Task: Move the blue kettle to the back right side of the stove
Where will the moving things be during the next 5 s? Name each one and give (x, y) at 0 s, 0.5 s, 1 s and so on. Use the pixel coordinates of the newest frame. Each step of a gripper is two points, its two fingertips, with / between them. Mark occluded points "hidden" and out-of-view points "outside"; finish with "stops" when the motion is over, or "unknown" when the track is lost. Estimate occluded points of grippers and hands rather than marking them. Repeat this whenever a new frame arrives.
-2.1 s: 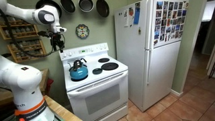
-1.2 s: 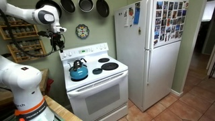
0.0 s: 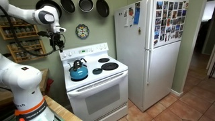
blue kettle: (79, 71) (79, 71) (79, 71) (79, 71) (79, 71) (79, 71) (79, 71) (79, 71) (79, 68) (81, 63) (84, 58)
gripper: (62, 52)/(55, 51) (67, 53)/(60, 53) (74, 56)/(66, 56) (77, 59)/(69, 60) (79, 60)/(71, 60) (80, 61)/(73, 61) (80, 62)/(74, 62) (78, 62)/(76, 62) (78, 60)/(76, 60) (80, 55)/(78, 55) (82, 50)/(80, 50)

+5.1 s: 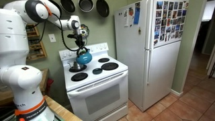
blue kettle: (84, 57) (84, 58) (85, 60) (89, 59) (93, 58) (96, 56) (98, 55) (101, 55) (102, 56) stops
gripper: (82, 50)/(81, 49) (83, 51)/(81, 51) (83, 53)/(82, 52) (87, 53)/(85, 52) (92, 50)/(91, 50) (95, 50)/(94, 49) (98, 48)/(97, 48) (101, 49)/(100, 48) (102, 49)/(101, 47) (102, 47)/(101, 46) (102, 47)/(101, 45)

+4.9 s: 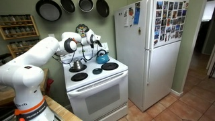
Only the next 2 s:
gripper: (102, 47)/(101, 46) (101, 46)/(99, 44) (98, 47)/(96, 45) (95, 50)/(92, 48) (94, 50)/(90, 49)

